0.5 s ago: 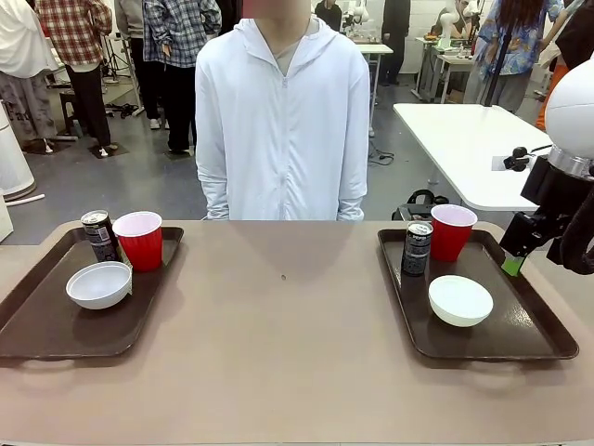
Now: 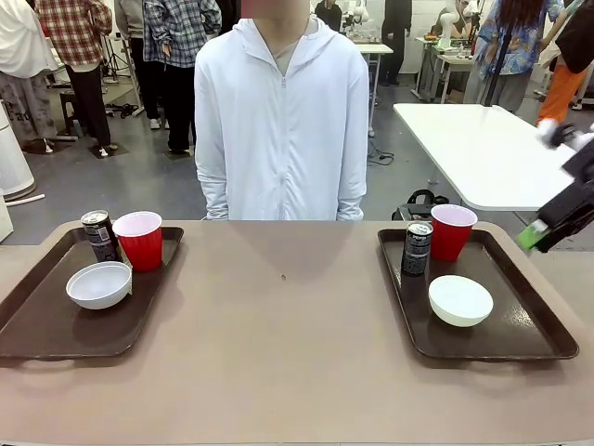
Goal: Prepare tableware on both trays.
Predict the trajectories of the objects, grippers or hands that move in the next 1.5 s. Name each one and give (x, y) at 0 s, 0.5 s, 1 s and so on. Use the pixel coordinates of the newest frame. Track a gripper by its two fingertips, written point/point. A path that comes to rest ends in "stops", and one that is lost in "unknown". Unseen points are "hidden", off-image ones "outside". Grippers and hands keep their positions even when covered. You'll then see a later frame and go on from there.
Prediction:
robot's right gripper: (539, 252)/(519, 249) (588, 243)/(590, 206) outside outside

